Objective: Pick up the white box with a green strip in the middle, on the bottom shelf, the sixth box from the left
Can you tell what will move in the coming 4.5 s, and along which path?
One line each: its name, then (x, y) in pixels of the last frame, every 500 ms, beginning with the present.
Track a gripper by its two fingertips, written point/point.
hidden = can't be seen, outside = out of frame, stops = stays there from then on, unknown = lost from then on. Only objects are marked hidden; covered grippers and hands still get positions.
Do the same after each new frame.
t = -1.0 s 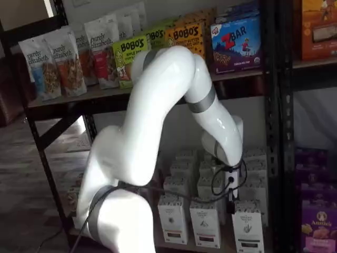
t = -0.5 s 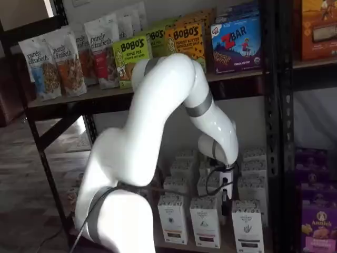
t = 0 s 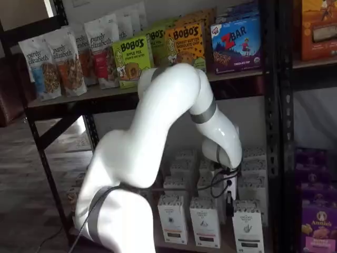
white box with green strip: (247, 228) (247, 228) (247, 228) (247, 228) (247, 228) (247, 228) (248, 228) (247, 228) (241, 227) (233, 224)
gripper: (230, 214)/(231, 197) (234, 215)/(235, 198) (238, 218)/(238, 201) (240, 220)/(240, 203) (242, 223)/(242, 206) (242, 221)/(242, 208) (242, 220)/(242, 210) (242, 219)/(242, 209) (235, 219)/(236, 209) (226, 216)/(227, 205)

